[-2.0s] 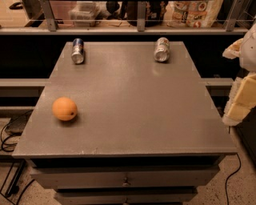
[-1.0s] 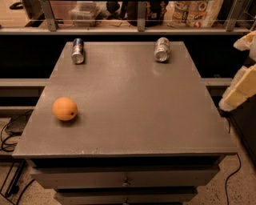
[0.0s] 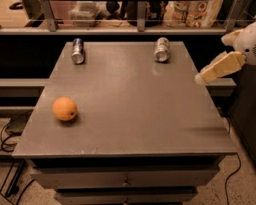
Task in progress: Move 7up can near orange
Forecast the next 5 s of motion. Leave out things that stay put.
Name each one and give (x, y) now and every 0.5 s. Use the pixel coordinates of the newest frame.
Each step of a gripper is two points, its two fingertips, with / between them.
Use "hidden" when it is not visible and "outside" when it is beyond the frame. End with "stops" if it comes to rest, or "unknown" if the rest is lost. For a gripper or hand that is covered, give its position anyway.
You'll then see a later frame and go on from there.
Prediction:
robot gripper with yellow fingers: (198, 80)/(202, 72) (185, 81)/(189, 73) (166, 75)/(171, 68) (156, 66)/(160, 59) (152, 56)/(157, 50) (152, 55)/(156, 50) (150, 54)/(155, 48) (146, 47)/(152, 43) (146, 48)/(151, 44) (143, 50)/(149, 46) (142, 53)/(148, 48)

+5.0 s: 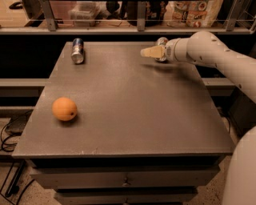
silver 7up can: (162, 50) (160, 49) (155, 47) (149, 45) (138, 44) (126, 49) (121, 50) (121, 54) (120, 63) (116, 70) (106, 78)
robot gripper with yellow fingers: (142, 53)/(148, 48) (148, 53)/(158, 47) (149, 50)/(159, 44) (144, 49)/(153, 42) (136, 49)/(145, 41) (125, 54)/(134, 44) (120, 55)/(130, 45) (120, 59)/(129, 49) (120, 68)/(128, 57) (116, 75)/(125, 64) (108, 83)/(116, 72)

